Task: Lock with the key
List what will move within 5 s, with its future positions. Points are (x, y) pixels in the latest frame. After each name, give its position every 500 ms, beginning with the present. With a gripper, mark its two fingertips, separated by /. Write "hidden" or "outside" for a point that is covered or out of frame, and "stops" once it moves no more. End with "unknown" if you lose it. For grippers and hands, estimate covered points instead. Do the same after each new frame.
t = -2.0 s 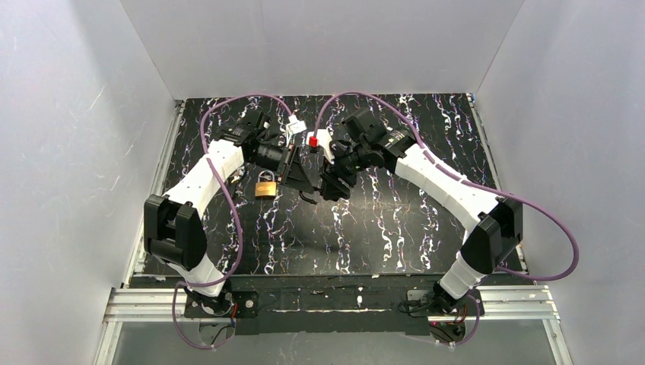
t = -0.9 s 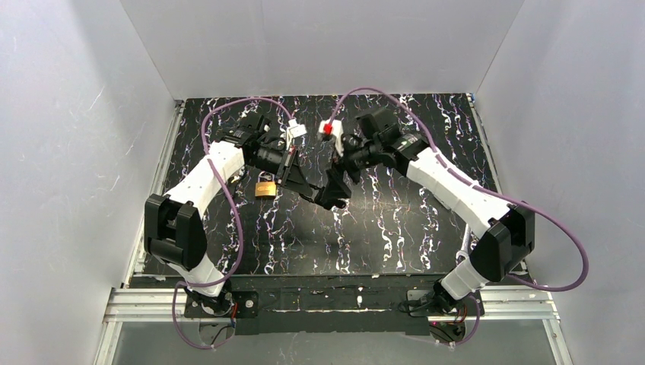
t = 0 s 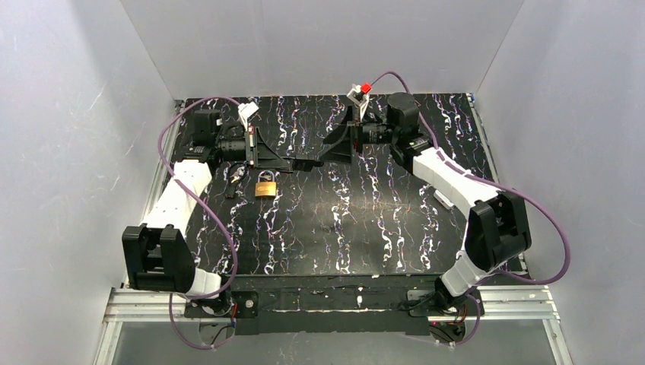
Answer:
right gripper: (319, 158)/(322, 142) (306, 177)/(314, 151) (300, 175)/(307, 155) (297, 172)/(302, 157) (295, 168)/(300, 159) (296, 166)/(300, 159) (296, 164)/(300, 158) (296, 165)/(300, 158) (293, 168)/(297, 161) stops

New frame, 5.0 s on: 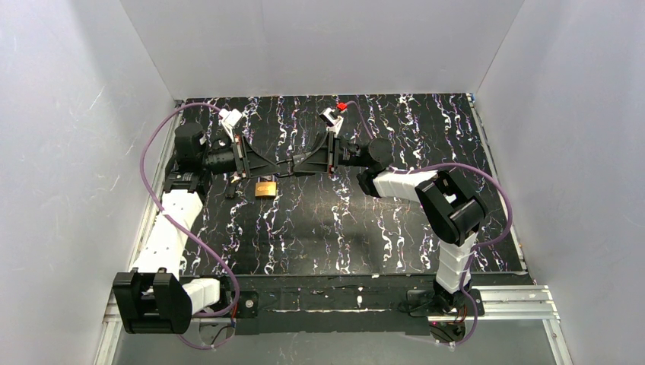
left gripper: (279, 171)/(279, 166) (280, 172)/(280, 167) (285, 170)/(285, 165) (288, 163)/(288, 158) (289, 161)/(289, 156) (291, 160)/(291, 155) (293, 160)/(293, 154) (293, 161)/(293, 156) (292, 164)/(292, 159) (292, 168)/(292, 163) (292, 169)/(292, 165)
right gripper: (293, 169)/(297, 162) (293, 170)/(297, 163) (296, 169)/(300, 162) (299, 165)/(303, 159) (299, 164)/(303, 158) (299, 163)/(303, 158) (299, 163)/(303, 157) (303, 164)/(307, 157) (310, 168)/(315, 157) (319, 173)/(321, 164) (319, 178)/(322, 173)

